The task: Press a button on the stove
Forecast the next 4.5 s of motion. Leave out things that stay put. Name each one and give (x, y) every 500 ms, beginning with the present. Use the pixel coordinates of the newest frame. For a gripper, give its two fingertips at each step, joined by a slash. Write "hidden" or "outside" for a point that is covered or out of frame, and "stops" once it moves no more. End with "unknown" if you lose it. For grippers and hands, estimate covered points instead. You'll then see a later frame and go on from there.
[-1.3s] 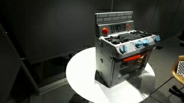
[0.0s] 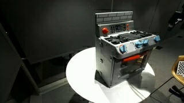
black two-finger robot gripper: (169, 30)/(181, 29) (153, 25)/(166, 24) (141, 26)/(154, 27) (134, 27)/(146, 28) (130, 28)/(142, 29) (128, 29)/(139, 29) (129, 29)/(140, 30) (134, 28)/(146, 28) (148, 27)/(159, 26) (159, 27)/(170, 25)

